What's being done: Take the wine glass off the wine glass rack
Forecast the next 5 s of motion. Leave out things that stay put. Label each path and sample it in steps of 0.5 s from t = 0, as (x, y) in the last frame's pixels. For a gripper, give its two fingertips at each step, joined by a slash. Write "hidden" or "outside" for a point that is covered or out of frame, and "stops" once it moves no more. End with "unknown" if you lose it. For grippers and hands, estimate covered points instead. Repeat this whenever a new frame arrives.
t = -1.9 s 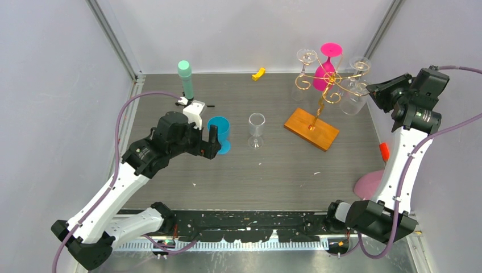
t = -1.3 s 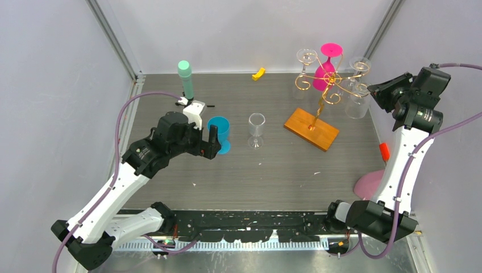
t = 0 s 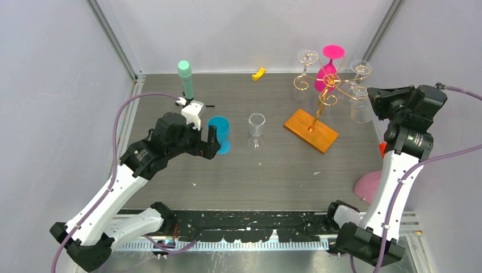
wide clear wine glass: (361, 105) (356, 109) (350, 107) (350, 101) (351, 97) (358, 100) (364, 108) (358, 118) (345, 134) (324, 126) (304, 110)
robot's left gripper: (198, 137)/(220, 145) (198, 138)/(220, 145) (199, 137)/(221, 145) (199, 138)/(221, 145) (199, 138)/(221, 145) (199, 138)/(221, 145) (202, 138)/(223, 145) (205, 140)/(226, 148) (209, 141)/(228, 150) (216, 137)/(235, 143) (241, 123)/(255, 123)
robot's right gripper: (370, 90)/(370, 91) (365, 96)/(365, 98) (361, 95)/(361, 96) (361, 88)/(361, 90) (363, 84)/(362, 85) (371, 86)/(371, 87) (375, 93)/(374, 95) (372, 102)/(372, 104) (358, 123)/(358, 124) (334, 119)/(334, 120) (321, 95)/(321, 96)

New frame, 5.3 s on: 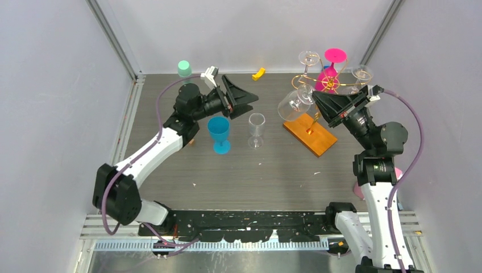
wide clear wine glass: (295, 103) (286, 100) (277, 97) (264, 95) (260, 95) (255, 106) (229, 136) (202, 144) (185, 145) stops
robot's left gripper: (252, 107)/(257, 97) (263, 99)/(256, 84) (263, 103)/(255, 86) (259, 96)/(253, 87) (251, 89)/(249, 88) (249, 101)/(247, 101) (234, 134)/(235, 135) (191, 142)/(194, 142) (191, 146)/(193, 146) (196, 144)/(198, 144) (192, 141)/(198, 139)
robot's right gripper: (315, 92)/(315, 93) (304, 91)/(303, 92) (296, 87)/(295, 88) (285, 85)/(284, 86) (284, 86)/(283, 87) (292, 85)/(280, 96) (288, 97)/(289, 110) (290, 99)/(295, 112) (294, 105)/(302, 117) (301, 109)/(310, 119) (299, 107)/(309, 118)

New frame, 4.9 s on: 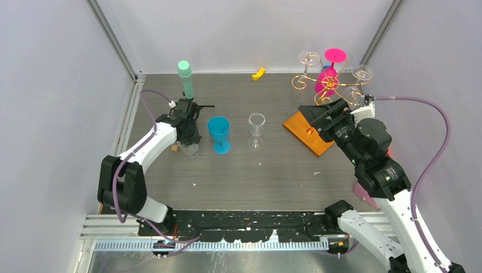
clear champagne flute: (304, 77) (304, 77) (304, 77) (304, 77) (304, 77) (304, 76) (307, 75) (315, 74) (318, 73) (317, 74) (315, 76)
robot's left gripper: (193, 142)/(196, 141) (184, 137)/(201, 133) (173, 127)/(197, 122) (176, 130)/(199, 127) (176, 132)/(199, 129) stops
robot's right gripper: (300, 107)/(310, 118) (299, 101)/(310, 112) (309, 85)/(324, 95) (318, 62)/(331, 72) (309, 58)/(314, 65) (311, 57)/(316, 65) (311, 57)/(316, 64) (315, 55)/(316, 56) (314, 56)/(315, 57) (317, 56)/(317, 57) (320, 56)/(320, 58)

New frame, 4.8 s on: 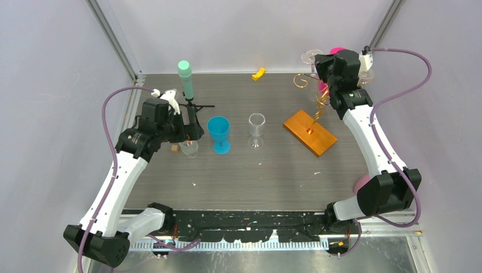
clear champagne flute: (315, 76) (315, 77) (313, 77) (309, 77) (299, 76) (281, 63) (244, 91) (223, 120) (216, 127) (217, 129) (204, 117)
robot's left gripper: (180, 133)/(202, 131) (180, 133)/(202, 131) (180, 133)/(202, 131) (180, 133)/(202, 131) (180, 134)/(202, 131) (183, 134)/(205, 131) (194, 118)/(214, 120) (213, 105)/(224, 116) (224, 116)/(226, 120) (224, 118)/(225, 119) (207, 99)/(208, 100)
robot's right gripper: (319, 57)/(319, 58) (319, 57)/(319, 58) (320, 56)/(321, 57) (324, 59)/(324, 60) (309, 59)/(309, 60) (294, 46)/(294, 48) (254, 70)/(254, 71) (232, 99)/(232, 100) (226, 104)/(226, 105) (224, 101)/(224, 107) (234, 98)/(236, 110)

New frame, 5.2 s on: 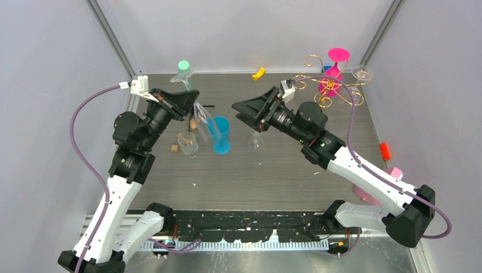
clear champagne flute: (199, 112) (187, 107) (178, 105) (178, 106) (178, 107) (187, 110) (214, 128) (245, 146) (264, 139) (283, 133) (288, 132)
robot's left gripper: (195, 90)/(195, 90) (168, 84)/(169, 84) (161, 86)/(161, 86) (162, 91)/(162, 91) (159, 99)/(161, 93) (166, 114)/(179, 110) (196, 136)/(208, 160) (196, 133)/(210, 155) (196, 130)/(212, 145) stops
robot's right gripper: (233, 106)/(237, 115) (212, 131)/(216, 133) (207, 125)/(209, 126) (201, 122)/(202, 123) (201, 119)/(201, 119) (205, 119)/(206, 119) (226, 134)/(226, 134) (264, 153)/(265, 153) (287, 140)/(287, 140) (283, 138)/(284, 138) (283, 136)/(287, 135)

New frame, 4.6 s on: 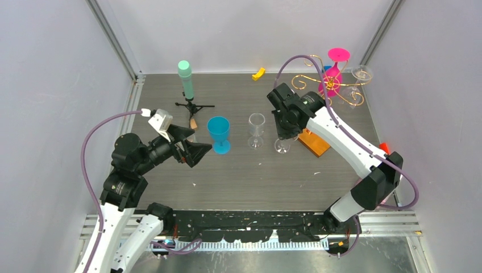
clear champagne flute: (353, 87) (353, 87) (353, 87) (353, 87) (353, 87) (353, 87) (353, 87) (353, 87) (356, 89) (363, 90) (366, 91)
robot's right gripper: (284, 138)/(284, 138) (282, 134)/(288, 133) (280, 116)/(289, 115) (284, 99)/(299, 98) (315, 78)/(338, 83) (355, 68)/(378, 79) (379, 67)/(391, 83) (368, 67)/(373, 77) (369, 71)/(371, 73) (370, 68)/(370, 69) (379, 70)/(379, 71)

